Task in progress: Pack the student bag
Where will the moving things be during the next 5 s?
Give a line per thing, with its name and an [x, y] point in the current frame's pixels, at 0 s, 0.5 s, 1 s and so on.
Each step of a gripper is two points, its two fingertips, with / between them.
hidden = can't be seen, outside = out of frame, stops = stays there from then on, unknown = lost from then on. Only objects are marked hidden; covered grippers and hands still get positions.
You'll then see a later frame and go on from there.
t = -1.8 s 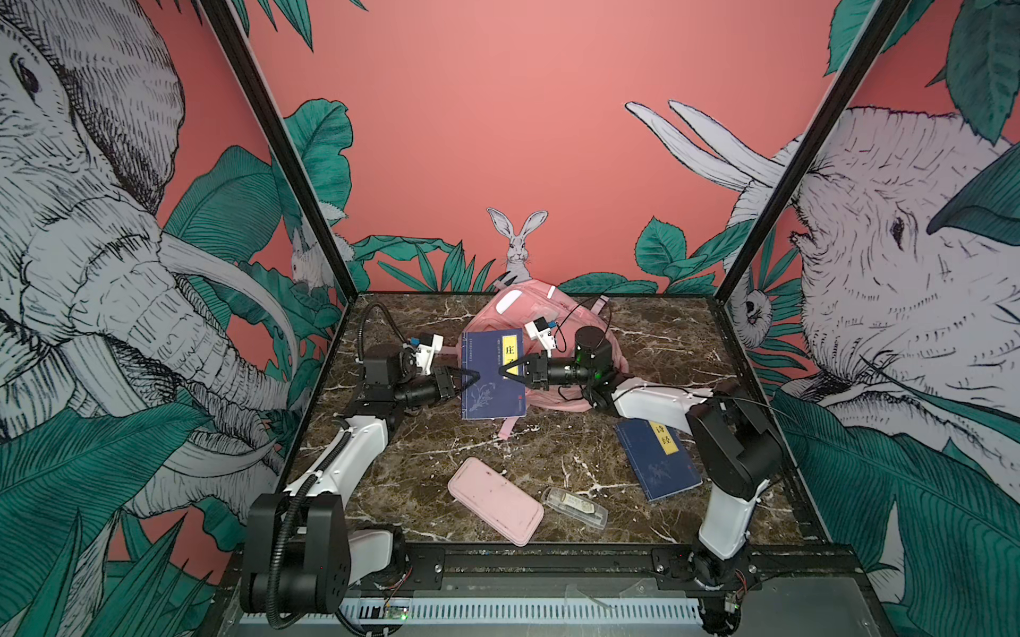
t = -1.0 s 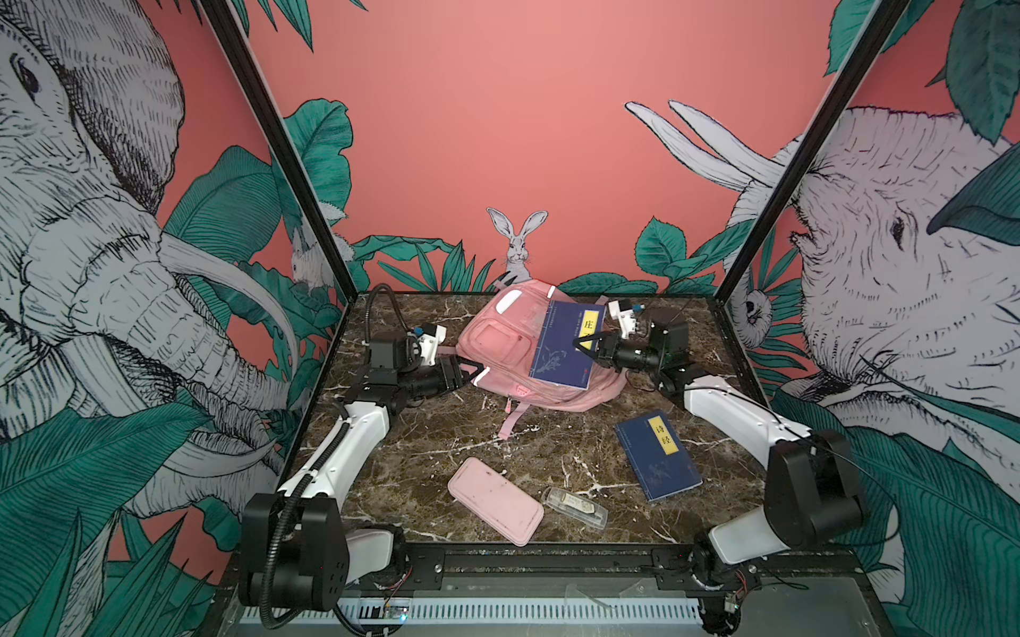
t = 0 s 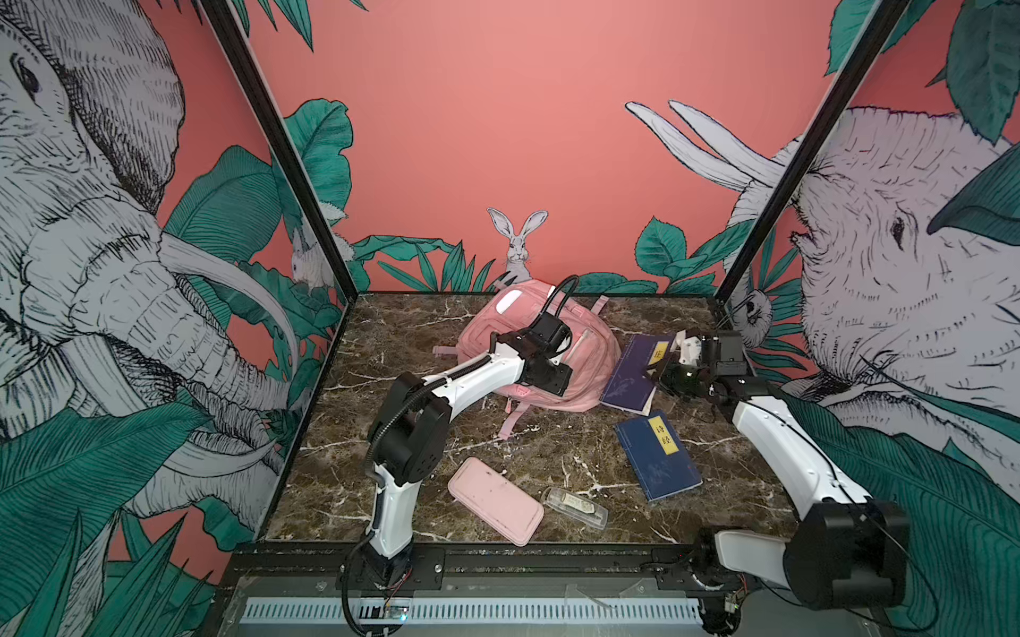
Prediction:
left gripper: [569, 382]/[563, 393] [587, 384]/[577, 393] [590, 392]/[579, 400] [589, 390]/[578, 398] [581, 378]/[573, 385] [563, 352]/[556, 358] [559, 338]/[555, 346] [550, 331]/[547, 339] [540, 326]/[539, 334] [532, 325]/[531, 333] [524, 323]/[523, 331]
right gripper: [645, 371]/[649, 377] [649, 369]/[652, 376] [650, 369]/[653, 376] [650, 369]/[653, 376] [648, 369]/[651, 376] [642, 369]/[645, 376] [626, 366]/[630, 373] [595, 358]/[599, 365] [569, 353]/[572, 359] [558, 355]/[562, 362] [548, 358]/[553, 365]

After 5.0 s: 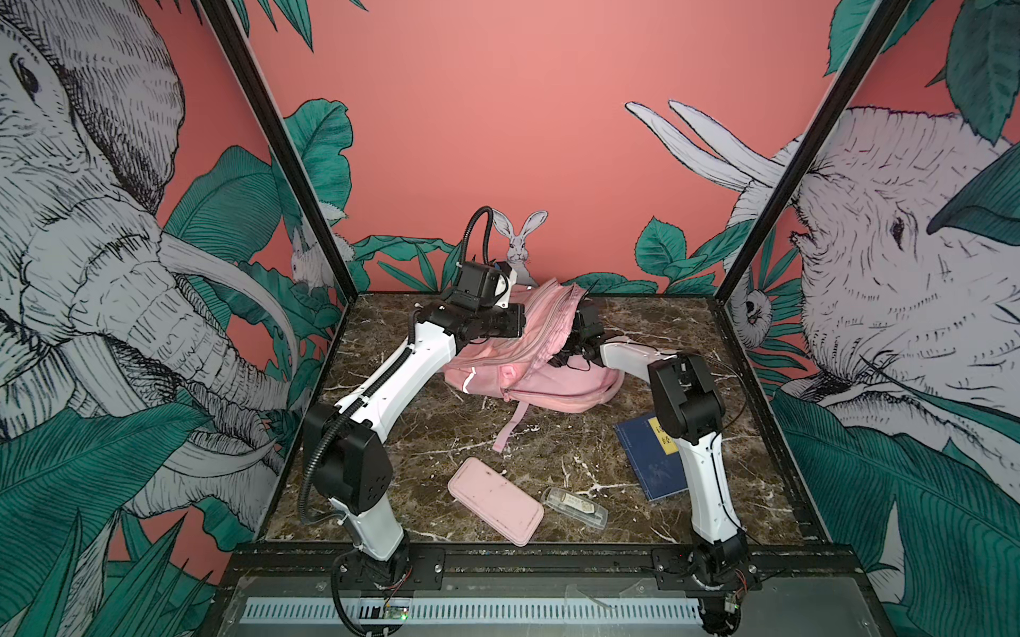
pink backpack: [532, 349] [525, 350] [517, 352] [510, 354] stops
blue book with yellow label: [658, 455] [658, 455] [658, 455] [658, 455] [658, 455] [658, 455] [654, 455] [639, 456] [626, 460] [622, 460] [617, 457]
left gripper: [524, 323]/[523, 331] [526, 336]/[523, 345] [528, 349]/[524, 358] [529, 361]/[524, 371] [536, 369]/[531, 379] [553, 385]/[546, 395] [594, 422]/[586, 432] [604, 438]/[597, 448] [605, 441]/[598, 450] stops
right gripper: [548, 358]/[553, 365] [575, 366]/[578, 373] [601, 373]/[603, 382] [628, 381]/[628, 390] [639, 402]/[639, 412] [651, 421]/[651, 432] [656, 428]/[655, 439] [640, 436]/[639, 446] [631, 448]/[632, 457] [639, 454]/[641, 462] [645, 455]/[649, 463]

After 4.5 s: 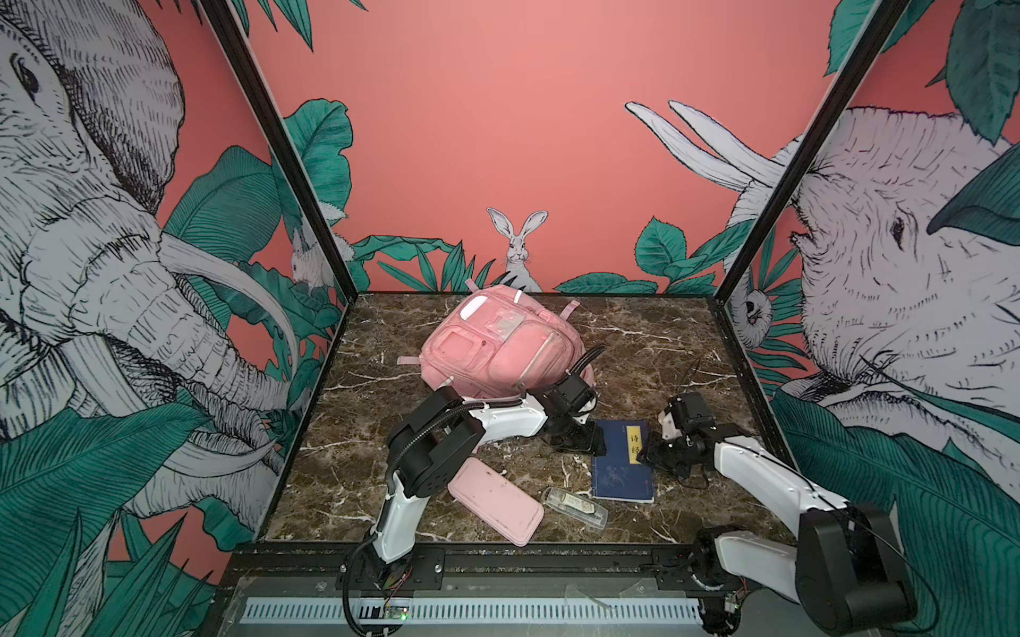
blue book with yellow label: [622, 460] [617, 457] [616, 450] [616, 441] [618, 431] [612, 412] [610, 404] [610, 393] [607, 394] [607, 392] [619, 383]
left gripper: [606, 444]/[599, 454] [609, 444]/[602, 454] [609, 443]/[601, 450] [610, 437]/[602, 443] [612, 427]/[605, 432] [606, 409]/[601, 413] [603, 402]/[599, 407] [600, 392]/[596, 398] [597, 392]/[594, 398] [586, 390]/[581, 395] [561, 383]/[554, 391]
right gripper: [639, 454]/[641, 462] [645, 455]/[649, 463] [639, 452]/[643, 460] [636, 437]/[641, 447] [636, 415]/[641, 427] [626, 393]/[634, 408] [616, 385]/[627, 401] [616, 386]/[623, 397] [618, 388]/[621, 394] [618, 386]/[621, 392] [628, 378]/[631, 384]

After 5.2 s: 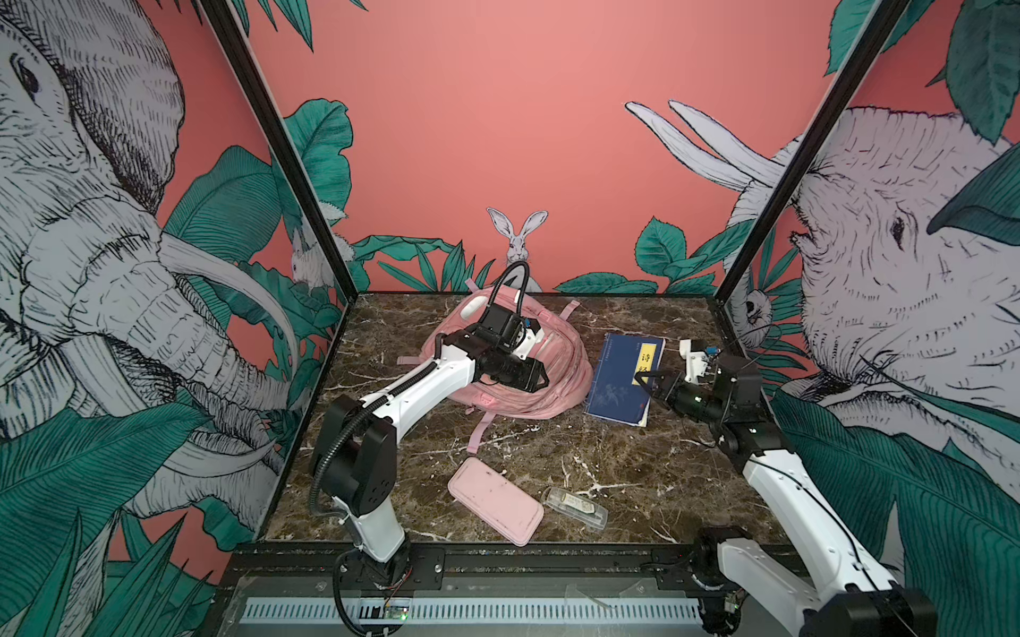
blue book with yellow label: [626, 379] [629, 382] [628, 386] [627, 387] [623, 385] [615, 380] [589, 361] hidden hidden hidden hidden
left gripper: [548, 381]/[540, 390] [551, 393]/[540, 401] [553, 392]/[542, 400] [557, 392]/[545, 400] [555, 379]/[546, 386] [543, 355]/[536, 361] [531, 337]/[528, 344] stops
right gripper: [634, 374]/[637, 381] [638, 377]/[641, 383] [637, 380]/[640, 386] [635, 382]/[638, 388] [631, 380]/[634, 387] [622, 376]/[626, 382] [598, 359]/[601, 365] [569, 346]/[572, 353] [555, 346]/[558, 353] [552, 350]/[556, 356] [554, 356]/[558, 363]

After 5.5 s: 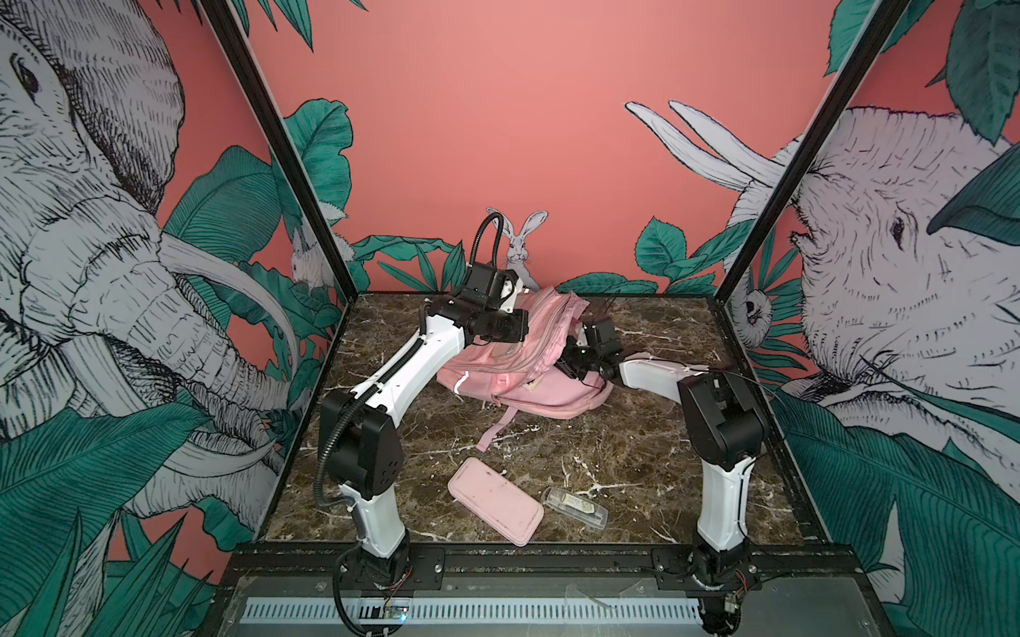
left gripper: [528, 331]/[524, 339] [528, 332]/[524, 340] [528, 333]/[524, 341] [529, 334]/[524, 342] [543, 349]/[538, 359] [558, 365]/[552, 376] [522, 368]/[517, 380] [481, 374]/[478, 386] [452, 384]/[449, 395] [457, 387]/[452, 397] [463, 396]/[460, 404]
right gripper: [556, 361]/[561, 369] [555, 363]/[559, 370] [553, 365]/[558, 371] [551, 367]/[557, 374] [584, 380]/[587, 391] [620, 393]/[620, 406] [599, 399]/[600, 412] [568, 406]/[570, 420] [539, 416]/[542, 428] [537, 413]/[541, 426] [560, 400]/[563, 411]

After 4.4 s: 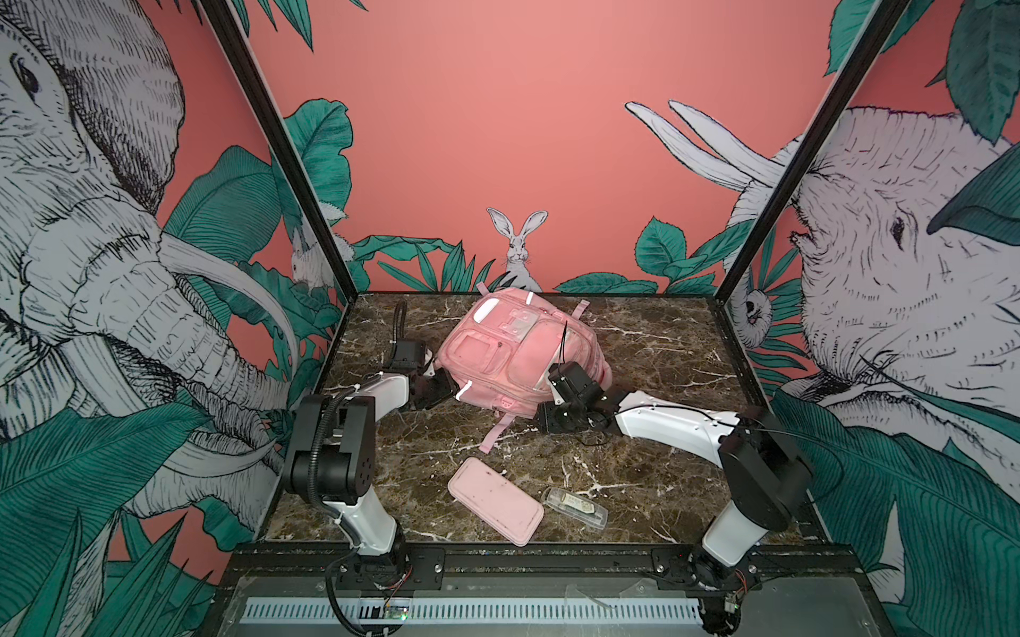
left gripper: [456, 385]/[451, 395] [462, 394]/[458, 403] [468, 402]/[465, 410] [474, 403]/[471, 411] [480, 404]/[477, 412] [480, 402]/[477, 410] [480, 401]/[477, 409] [480, 401]/[477, 409] [477, 400]/[474, 408] [473, 398]/[470, 406] [469, 395]/[466, 403]
right gripper: [532, 416]/[537, 428] [555, 402]/[558, 414] [570, 395]/[572, 406] [550, 411]/[554, 423] [531, 427]/[535, 440] [526, 428]/[532, 440] [524, 424]/[530, 436] stops

